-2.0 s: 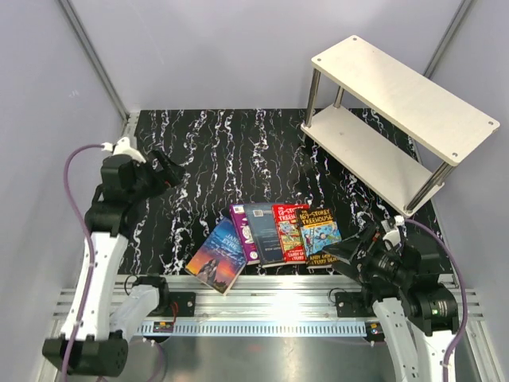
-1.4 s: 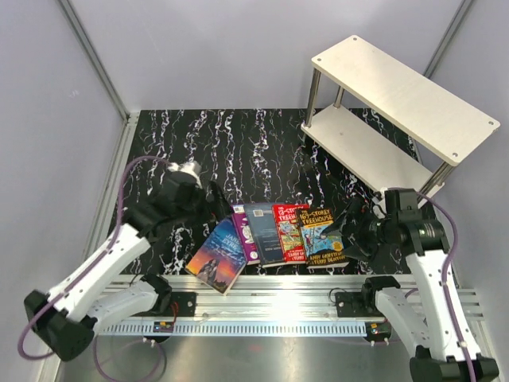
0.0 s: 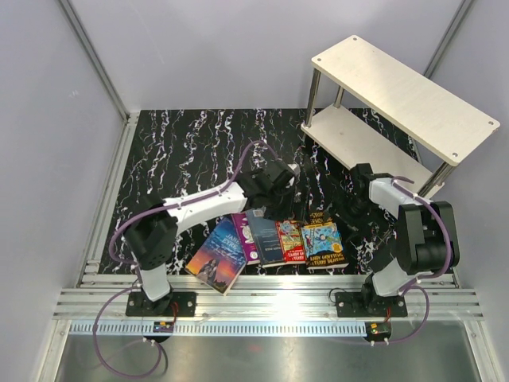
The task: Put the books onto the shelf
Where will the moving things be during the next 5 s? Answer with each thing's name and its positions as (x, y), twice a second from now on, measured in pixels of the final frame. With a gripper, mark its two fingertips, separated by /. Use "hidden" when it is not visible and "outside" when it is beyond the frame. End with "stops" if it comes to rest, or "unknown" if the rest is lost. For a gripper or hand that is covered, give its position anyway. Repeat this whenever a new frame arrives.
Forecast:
black 169-Storey Treehouse book: (321, 239) (316, 240) (307, 240) (301, 242) (299, 241) (299, 237) (300, 234) (302, 169) (321, 127) (325, 117) (330, 112)
red 13-Storey Treehouse book: (296, 233) (294, 234) (287, 229) (282, 228) (281, 227) (280, 227) (280, 226) (285, 227) stops
purple book: (254, 232) (254, 232) (252, 228) (250, 225) stops
robot's left gripper: (284, 221)/(309, 223) (292, 231)/(316, 232) (288, 225)/(313, 226) (281, 227)/(307, 231) (294, 243)/(306, 245) (291, 243)/(294, 244) (293, 234)/(296, 235) (295, 169)/(298, 169) (315, 134)/(318, 135) (321, 114)/(324, 116) (318, 117)/(324, 120)
robot's right gripper: (325, 224)/(347, 241) (318, 227)/(333, 244) (319, 240)/(321, 243) (310, 244)/(313, 247) (308, 242)/(311, 245) (308, 242)/(310, 245) (311, 233)/(313, 235) (324, 180)/(346, 198) (340, 204)/(365, 224) (338, 218)/(362, 239) (334, 234)/(357, 255)

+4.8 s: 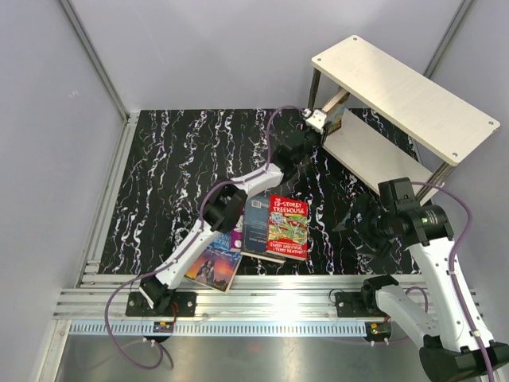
black 169-Storey Treehouse book: (333, 114) (322, 110) (320, 107) stops
robot's left gripper: (324, 119)/(329, 122) (311, 108)/(320, 112) (311, 111)/(314, 113) (301, 107)/(319, 112) (285, 122)/(306, 126) (298, 98)/(320, 103) (296, 113)/(318, 116) (282, 129)/(306, 135) (263, 150)/(266, 150) (211, 196)/(215, 196) (209, 206)/(213, 206)
robot's right gripper: (335, 229)/(358, 250) (332, 238)/(354, 259) (329, 237)/(351, 258) (328, 241)/(348, 262) (325, 238)/(345, 258) (325, 240)/(344, 260) (326, 243)/(345, 264) (323, 228)/(341, 246) (305, 180)/(305, 180) (295, 139)/(295, 139) (319, 109)/(319, 109)

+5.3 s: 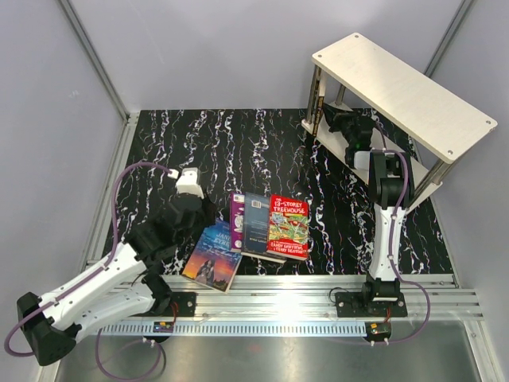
red 13-Storey Treehouse book: (287, 227) (287, 227) (287, 227) (287, 227) (290, 227) (294, 228) (299, 228) (300, 228) (303, 227) (303, 225) (299, 217)
robot's left gripper: (212, 205)/(216, 205) (219, 206)/(222, 206) (217, 205)/(220, 204) (217, 206)/(220, 206) (215, 202)/(242, 203) (255, 210)/(278, 213) (272, 223)/(295, 226) (278, 224)/(300, 227) (280, 225)/(303, 227) (282, 224)/(304, 227) (292, 229)/(310, 231)
robot's right gripper: (323, 106)/(323, 106) (324, 121)/(324, 121) (311, 110)/(311, 110) (317, 124)/(317, 124) (322, 130)/(322, 148) (310, 198)/(316, 216) (309, 233)/(316, 246) (302, 229)/(315, 245) (318, 235)/(336, 249) (314, 236)/(319, 241) (305, 235)/(305, 235)

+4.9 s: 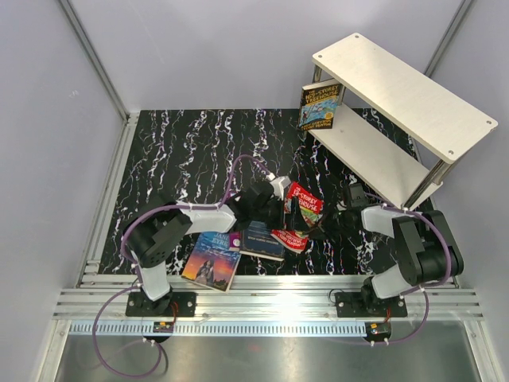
red 13-Storey Treehouse book: (299, 217) (301, 217) (303, 224) (305, 230) (305, 229) (306, 228) (326, 184) (361, 142) (374, 141) (375, 153) (395, 140)
robot's left gripper: (292, 229)/(310, 230) (291, 234)/(306, 235) (285, 224)/(296, 227) (280, 224)/(295, 229) (288, 226)/(307, 233) (296, 234)/(298, 235) (304, 205)/(307, 206) (363, 136)/(364, 137) (353, 160)/(352, 159) (358, 166)/(357, 165) (365, 179)/(368, 174)
robot's right gripper: (306, 236)/(306, 236) (312, 233)/(312, 233) (318, 241)/(318, 241) (319, 244)/(319, 244) (318, 245)/(318, 245) (316, 246)/(316, 246) (322, 200)/(340, 220) (352, 208)/(370, 228) (378, 183)/(399, 197) (370, 169)/(391, 183) (390, 162)/(393, 165)

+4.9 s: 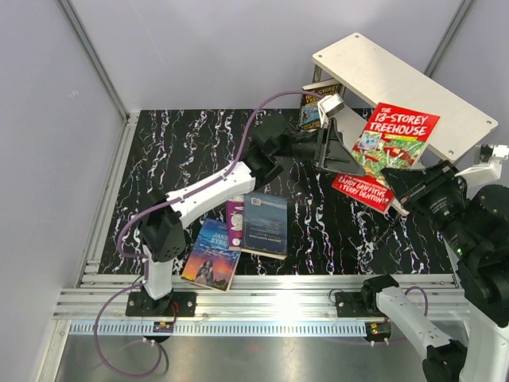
red 13-Storey Treehouse book: (386, 156) (430, 78) (462, 98) (446, 106) (441, 116) stops
dark blue-grey book: (265, 224) (265, 224) (265, 224) (265, 224) (265, 224) (265, 224) (265, 224) (265, 224) (264, 224) (263, 222) (270, 202)
robot's left gripper: (366, 176)/(365, 171) (296, 186)/(312, 180) (266, 194)/(283, 191) (263, 197)/(281, 195) (265, 199)/(283, 196) (244, 199)/(265, 197) (231, 214)/(255, 214) (234, 215)/(258, 215) (242, 211)/(263, 211) (253, 217)/(256, 216) (266, 189)/(268, 188)
robot's right gripper: (386, 168)/(388, 170) (423, 93)/(428, 96) (465, 103)/(467, 108) (448, 96)/(457, 126) (477, 89)/(487, 124) (393, 143)/(410, 170) (311, 202)/(336, 217) (290, 218)/(308, 234) (267, 202)/(281, 218) (267, 203)/(281, 218) (279, 195)/(295, 208)

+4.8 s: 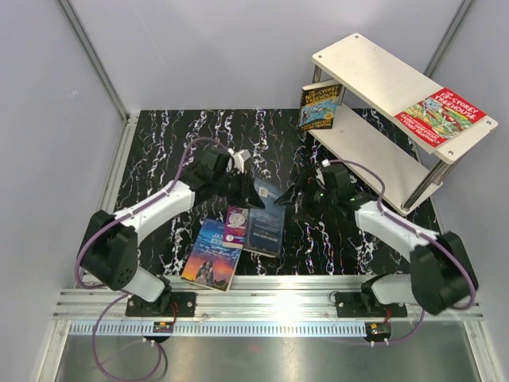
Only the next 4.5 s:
red 13-Storey Treehouse book: (441, 116) (441, 116) (441, 116) (441, 116) (441, 116) (442, 116) (447, 116) (450, 115) stops
dark blue-grey book: (266, 217) (279, 171) (275, 163) (283, 170) (304, 162) (351, 133) (413, 115) (465, 101) (465, 107) (464, 112)
robot's left gripper: (261, 206)/(264, 206) (272, 160)/(272, 158) (269, 152)/(268, 150) (272, 162)/(271, 160) (277, 170)/(274, 164) (266, 163)/(272, 154) (249, 186)/(264, 180) (247, 186)/(262, 182) stops
robot's right gripper: (276, 203)/(293, 216) (289, 181)/(302, 192) (287, 177)/(301, 187) (288, 171)/(294, 182) (300, 185)/(301, 186) (378, 106)/(384, 109) (428, 104)/(435, 107) (475, 100)/(478, 106) (490, 101)/(488, 107) (485, 95)/(475, 123)

